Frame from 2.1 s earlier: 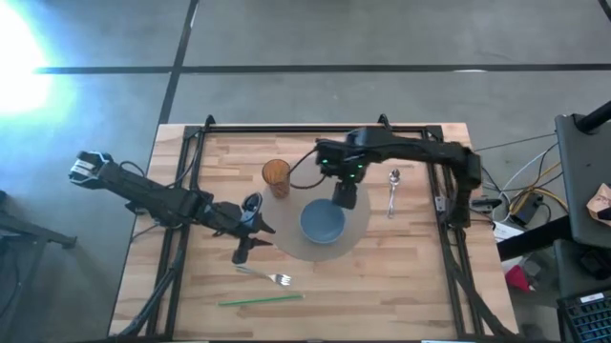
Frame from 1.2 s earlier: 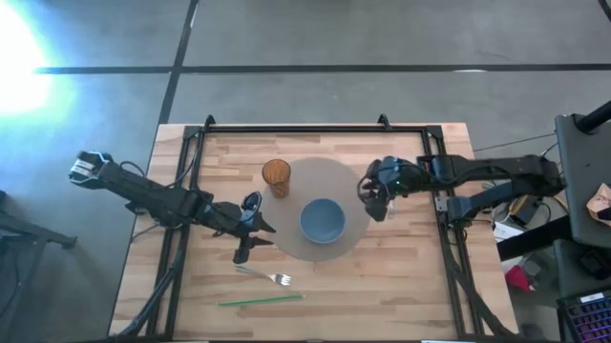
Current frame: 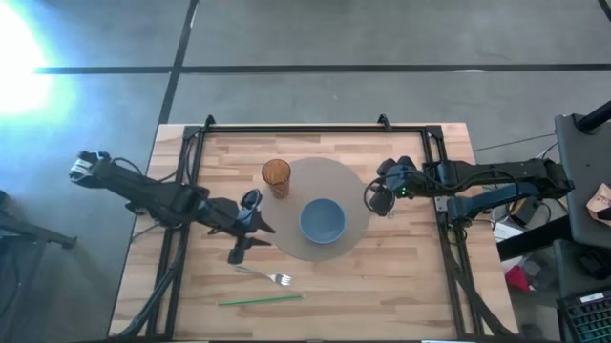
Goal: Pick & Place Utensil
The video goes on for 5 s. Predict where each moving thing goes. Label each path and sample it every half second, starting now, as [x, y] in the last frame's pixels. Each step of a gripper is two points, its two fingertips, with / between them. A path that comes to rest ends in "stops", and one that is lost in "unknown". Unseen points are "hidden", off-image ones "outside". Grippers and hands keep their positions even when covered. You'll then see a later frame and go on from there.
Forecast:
silver fork: [264, 274] [264, 274] [264, 274] [264, 274] [264, 274] [264, 274] [264, 274] [264, 271] [266, 272] [275, 271] [293, 265]
robot's left gripper: [274, 233]/[271, 244] [266, 241]/[262, 253] [263, 263]/[260, 274] [261, 268]/[260, 278] [261, 269]/[260, 279] [258, 267]/[258, 277] [254, 265]/[254, 274] [253, 268]/[253, 270] [253, 273]/[253, 274] [263, 274]/[263, 274] [289, 258]/[289, 259]
robot's right gripper: [370, 188]/[374, 182] [370, 188]/[374, 183] [370, 187]/[373, 183] [370, 188]/[373, 183] [371, 187]/[373, 184] [371, 187]/[373, 184] [371, 187]/[373, 184] [371, 187]/[373, 184] [371, 188]/[373, 185] [373, 199]/[374, 196] [373, 206]/[374, 203]

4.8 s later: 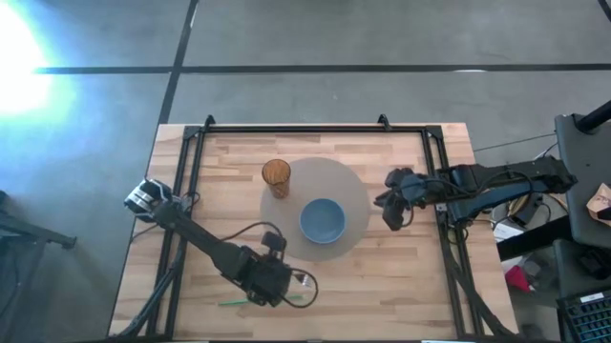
silver fork: [285, 270] [305, 259] [310, 251] [315, 242] [313, 238] [312, 233] [310, 229] [311, 228] stops
robot's left gripper: [280, 267]/[279, 268] [300, 252]/[300, 253] [308, 245]/[308, 245] [309, 232]/[309, 232] [307, 222]/[307, 223] [306, 222]/[305, 222] [305, 221]/[305, 221] [306, 220]/[306, 220] [310, 221]/[310, 221] stops
robot's right gripper: [374, 203]/[375, 200] [363, 213]/[364, 210] [348, 234]/[348, 231] [342, 234]/[341, 230] [340, 215]/[339, 210] [326, 228]/[326, 216] [315, 238]/[316, 225] [313, 234]/[313, 222] [314, 235]/[314, 225] [316, 231]/[316, 231] [317, 231]/[317, 231]

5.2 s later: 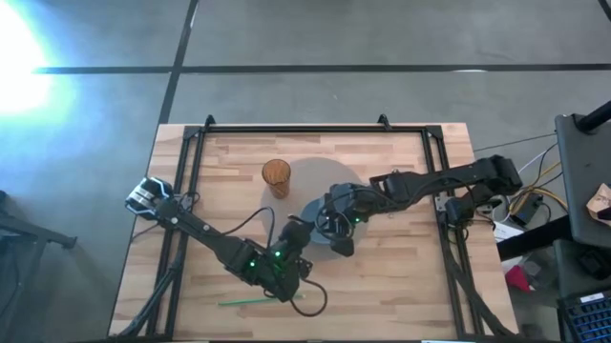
silver fork: [316, 227] [328, 223] [352, 200] [372, 179] [362, 183] [352, 189] [336, 200] [332, 204] [327, 207] [322, 209] [320, 209]
robot's left gripper: [314, 223]/[312, 226] [314, 214]/[313, 222] [307, 203]/[310, 213] [305, 210]/[309, 224] [297, 220]/[302, 234] [301, 227]/[306, 240] [306, 242]/[310, 254] [312, 239]/[312, 252] [308, 224]/[308, 237] stops
robot's right gripper: [319, 231]/[319, 231] [330, 226]/[330, 226] [350, 204]/[350, 204] [370, 179]/[370, 179] [358, 185]/[358, 185] [349, 190]/[349, 190] [332, 200]/[332, 200] [333, 197]/[333, 197] [327, 203]/[327, 203] [319, 212]/[319, 212] [313, 214]/[313, 214]

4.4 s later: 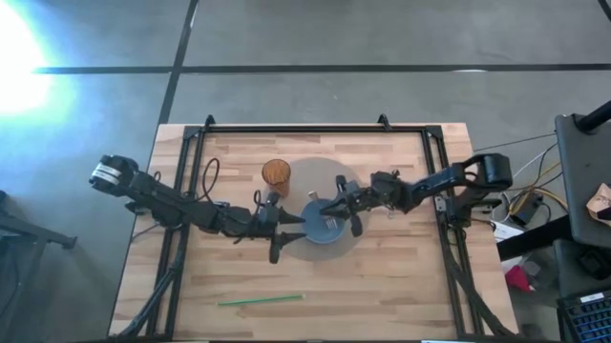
robot's left gripper: [305, 221]/[306, 234] [305, 222]/[306, 234] [303, 219]/[304, 231] [303, 220]/[304, 230] [302, 220]/[304, 231] [302, 220]/[304, 231] [300, 219]/[302, 230] [300, 204]/[304, 214] [302, 200]/[306, 208] [305, 207]/[305, 207] [305, 207]/[305, 207]

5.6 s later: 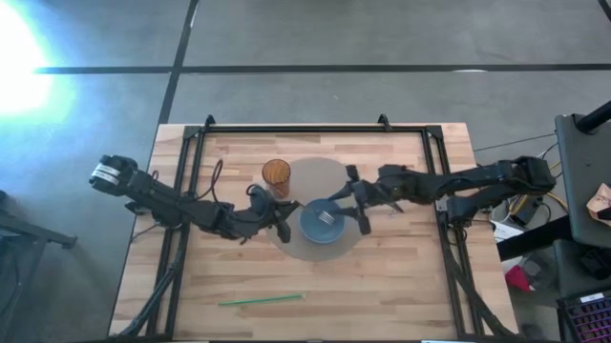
robot's left gripper: [298, 203]/[298, 203] [290, 203]/[290, 203] [287, 203]/[287, 203] [290, 207]/[290, 207] [290, 207]/[290, 207] [289, 208]/[289, 208] [287, 209]/[288, 209] [287, 210]/[288, 211] [286, 209]/[289, 211] [285, 206]/[289, 210] [284, 202]/[288, 207]

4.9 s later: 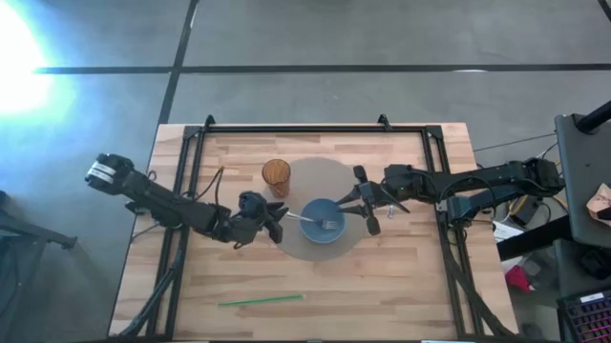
robot's left gripper: [284, 203]/[288, 208] [289, 215]/[290, 221] [276, 240]/[276, 246] [263, 278]/[263, 284] [255, 294]/[255, 299] [250, 305]/[250, 310] [250, 303]/[251, 308] [249, 300]/[251, 304] stops
robot's right gripper: [337, 210]/[336, 205] [337, 210]/[336, 205] [338, 214]/[337, 209] [345, 221]/[344, 216] [351, 220]/[350, 216] stops

